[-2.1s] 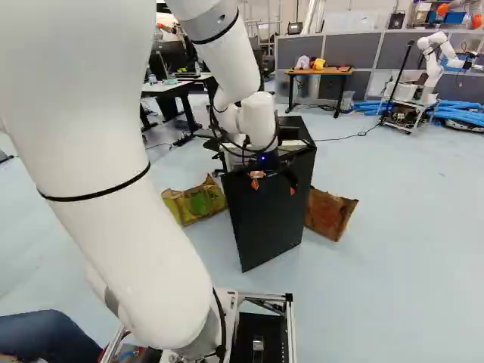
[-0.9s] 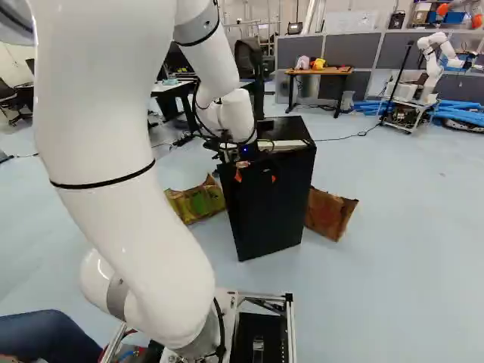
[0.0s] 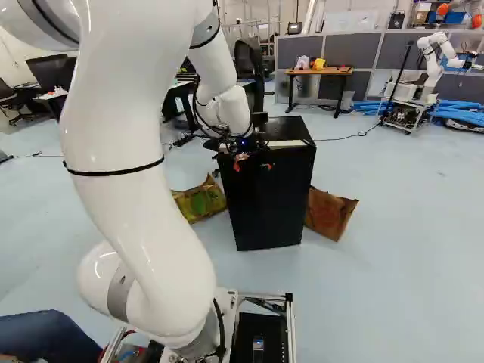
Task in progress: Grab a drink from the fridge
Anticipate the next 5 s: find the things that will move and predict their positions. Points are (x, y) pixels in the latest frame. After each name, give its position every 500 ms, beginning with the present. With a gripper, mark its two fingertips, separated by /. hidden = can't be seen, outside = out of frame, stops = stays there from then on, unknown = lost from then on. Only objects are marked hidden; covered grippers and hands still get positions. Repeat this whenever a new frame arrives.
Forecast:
gripper: (237, 170)/(269, 169) (238, 167)/(269, 166) (238, 164)/(269, 163) (238, 164)/(269, 163) (237, 164)/(269, 163) (237, 164)/(269, 163) (237, 162)/(269, 161) (237, 160)/(269, 158) (237, 159)/(269, 158) (236, 160)/(269, 159) (233, 162)/(267, 162)

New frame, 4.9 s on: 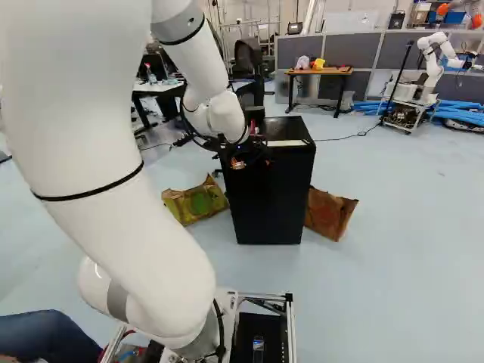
gripper: (234, 163)/(268, 163) (231, 158)/(265, 159) (232, 141)/(265, 141) (233, 127)/(265, 126) (235, 124)/(266, 123) (235, 125)/(265, 124) (236, 124)/(264, 124) (238, 124)/(264, 124) (240, 123)/(263, 123) (242, 122)/(261, 123) (244, 119)/(257, 120)

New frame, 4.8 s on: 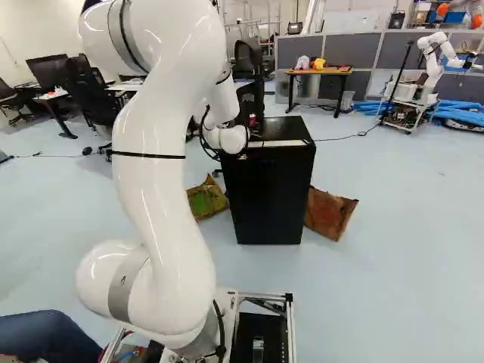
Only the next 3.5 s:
red soda can: (250, 122) (250, 116) (250, 114) (248, 115) (244, 116) (237, 122) (229, 134) (224, 146)
gripper: (244, 121)/(257, 122) (244, 116)/(257, 116) (244, 114)/(256, 115) (241, 115)/(254, 116) (238, 117)/(251, 118) (230, 123)/(245, 124) (221, 136)/(237, 136) (216, 147)/(233, 148)

